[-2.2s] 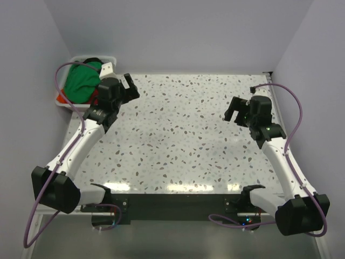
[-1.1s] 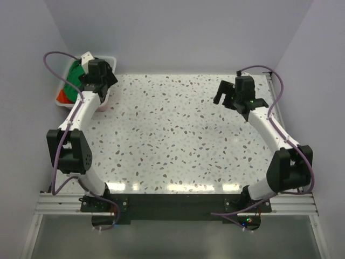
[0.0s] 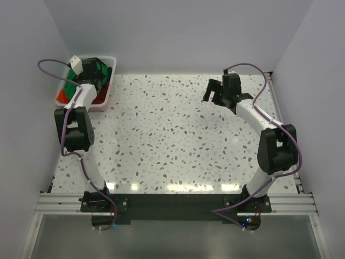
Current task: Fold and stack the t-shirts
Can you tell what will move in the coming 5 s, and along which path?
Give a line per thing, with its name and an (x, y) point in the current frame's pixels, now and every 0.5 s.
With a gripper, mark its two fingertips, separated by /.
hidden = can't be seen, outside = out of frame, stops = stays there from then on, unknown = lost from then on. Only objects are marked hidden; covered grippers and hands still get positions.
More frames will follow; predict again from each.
green t-shirt: (84, 80) (84, 80) (86, 76) (114, 75) (146, 82) (157, 99) (169, 117) (177, 129) stops
robot's left gripper: (89, 86)/(97, 77) (93, 83)/(93, 83) (91, 74)/(91, 74) (118, 62)/(118, 62) (148, 51)/(148, 51) (170, 63)/(170, 63) (135, 112)/(152, 104) (143, 129)/(158, 125) (148, 140)/(162, 136) (149, 139)/(162, 135) (148, 136)/(162, 132)
robot's right gripper: (204, 98)/(220, 102) (204, 97)/(220, 102) (204, 97)/(220, 101) (212, 90)/(228, 95) (227, 84)/(245, 91) (231, 91)/(249, 98) (226, 98)/(244, 105) (214, 118)/(230, 122) (200, 143)/(213, 144) (195, 145)/(207, 146) (198, 146)/(199, 146)

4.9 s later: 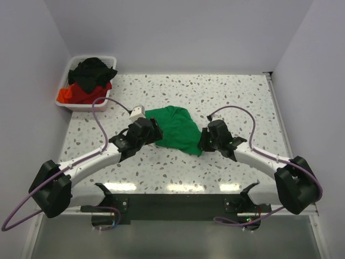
green t-shirt: (175, 128) (176, 127) (182, 124) (184, 124) (185, 125) (187, 123) (186, 122) (179, 125) (177, 127) (180, 129) (182, 115)
robot's left gripper: (149, 135)/(162, 132) (147, 137)/(160, 133) (152, 140)/(164, 138) (172, 149)/(184, 152) (170, 136)/(183, 136) (171, 133)/(171, 133) (150, 119)/(150, 119) (126, 118)/(126, 118) (131, 97)/(131, 97) (142, 106)/(142, 106) (149, 86)/(154, 84)
robot's right gripper: (198, 146)/(200, 146) (198, 131)/(198, 131) (201, 101)/(201, 101) (200, 95)/(200, 95) (202, 95)/(202, 95) (204, 95)/(204, 95) (211, 98)/(211, 98) (220, 105)/(220, 105) (219, 88)/(219, 88) (209, 105)/(209, 105) (211, 84)/(212, 84)

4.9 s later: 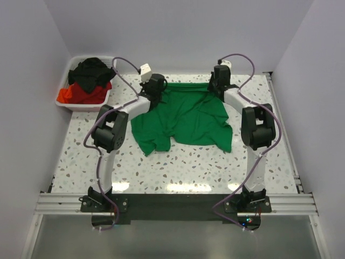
robot's left gripper: (150, 87)/(151, 86) (132, 92)/(145, 86) (127, 112)/(140, 104) (136, 135)/(140, 132) (137, 134)/(137, 134) (135, 119)/(135, 119) (136, 103)/(136, 103) (155, 111)/(155, 111) (139, 113)/(149, 110) (128, 115)/(137, 111) (127, 123)/(133, 119)
robot's right gripper: (212, 86)/(212, 86) (212, 79)/(223, 82) (217, 100)/(228, 103) (205, 122)/(216, 124) (200, 131)/(210, 132) (199, 130)/(207, 130) (197, 126)/(205, 127) stops

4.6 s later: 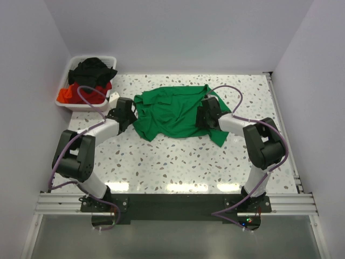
green t-shirt: (181, 112) (181, 112) (181, 112) (181, 112) (180, 113) (180, 115) (180, 116) (180, 117) (179, 119) (174, 116) (175, 112)
robot's left gripper: (125, 121)/(132, 117) (129, 124)/(136, 120) (134, 121)/(137, 119) (133, 123)/(133, 123) (129, 123)/(129, 123) (122, 127)/(122, 127) (120, 129)/(120, 129) (119, 129)/(119, 129) (118, 127)/(118, 127) (113, 113)/(113, 113) (108, 88)/(108, 88)
robot's right gripper: (197, 124)/(204, 125) (197, 124)/(205, 125) (197, 124)/(205, 125) (198, 125)/(205, 125) (209, 121)/(219, 124) (218, 138)/(226, 141) (221, 146)/(229, 149) (220, 147)/(225, 149) (222, 148)/(222, 148) (227, 129)/(227, 129) (241, 96)/(241, 96)

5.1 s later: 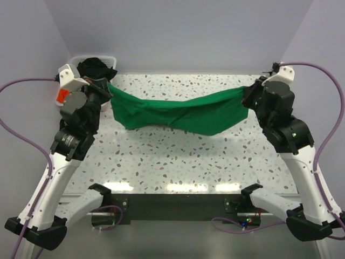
green t-shirt: (178, 111) (172, 112) (168, 112) (167, 114) (175, 90) (184, 65) (176, 91) (175, 99) (180, 79) (175, 78) (180, 101)
robot's left gripper: (104, 79)/(104, 79) (91, 54)/(91, 54) (72, 45)/(72, 45) (70, 37)/(70, 37) (110, 24)/(110, 24) (89, 14)/(89, 14) (55, 19)/(55, 19) (99, 18)/(99, 18) (118, 19)/(118, 19) (108, 38)/(108, 38) (118, 87)/(118, 87)
robot's right gripper: (246, 88)/(246, 88) (253, 83)/(253, 83) (262, 87)/(262, 87) (265, 75)/(265, 75) (253, 55)/(253, 55) (274, 54)/(274, 54) (291, 58)/(291, 58) (256, 50)/(256, 50) (253, 41)/(253, 41) (252, 73)/(252, 73) (241, 112)/(241, 112)

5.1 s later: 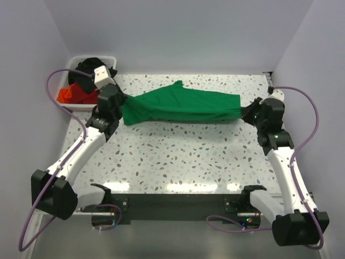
green t-shirt: (181, 105) (181, 105) (189, 125) (181, 112) (171, 101) (159, 101) (170, 110) (180, 83) (179, 69) (181, 99) (181, 115)
robot's left gripper: (117, 86)/(117, 86) (95, 80)/(95, 80) (72, 77)/(72, 77) (78, 50)/(78, 50) (70, 28)/(70, 28) (33, 35)/(33, 35) (78, 17)/(78, 17) outside (113, 7)/(113, 7) (138, 128)/(138, 128) (132, 152)/(132, 152)
robot's right gripper: (243, 109)/(243, 109) (259, 97)/(259, 97) (283, 89)/(283, 89) (278, 76)/(278, 76) (272, 73)/(272, 73) (277, 78)/(277, 78) (265, 66)/(265, 66) (247, 51)/(247, 51) (256, 61)/(256, 61) (228, 139)/(228, 139) (225, 157)/(225, 157)

